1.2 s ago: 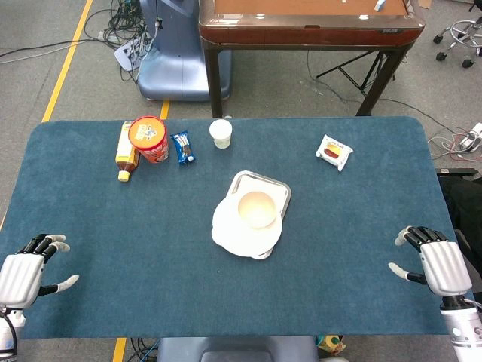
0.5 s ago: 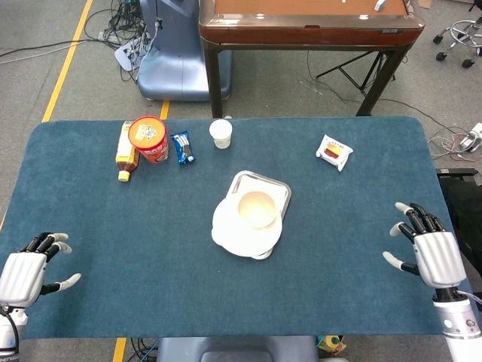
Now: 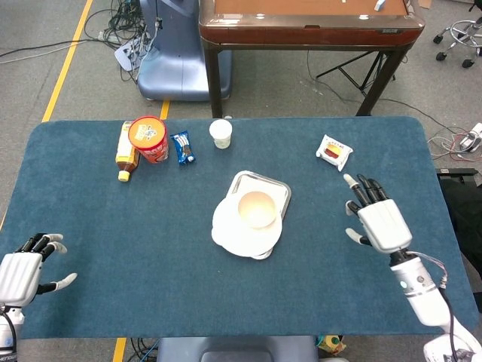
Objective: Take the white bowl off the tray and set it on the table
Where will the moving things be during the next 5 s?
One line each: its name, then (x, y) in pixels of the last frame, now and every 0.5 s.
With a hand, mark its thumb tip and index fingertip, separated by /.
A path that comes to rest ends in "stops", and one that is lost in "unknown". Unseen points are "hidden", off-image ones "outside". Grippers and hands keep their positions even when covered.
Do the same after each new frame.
off-white bowl: (257, 210) (257, 210) (257, 210) (257, 210) (256, 209) (256, 207) (262, 204) (260, 206) (252, 225) (245, 251) (245, 262)
right robot hand: (347, 230)/(348, 213) (300, 224)/(298, 210) (283, 224)/(280, 213) (276, 223)/(272, 213) (270, 222)/(265, 214) (265, 221)/(260, 216) (267, 220)/(261, 215) (264, 223)/(257, 219) (257, 241)/(251, 239) (253, 265)/(248, 266) (254, 276)/(248, 278)

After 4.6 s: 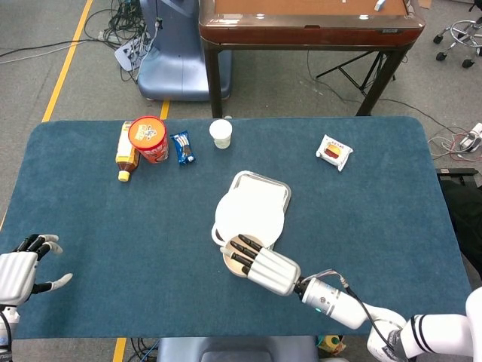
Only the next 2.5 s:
off-white bowl: (244, 256) (245, 264) (247, 271) (251, 276) stops
right robot hand: (252, 270)/(248, 271) (254, 277)/(248, 280) (257, 283)/(250, 286) (264, 286)/(255, 284) (288, 279)/(275, 266) (311, 266)/(297, 244)

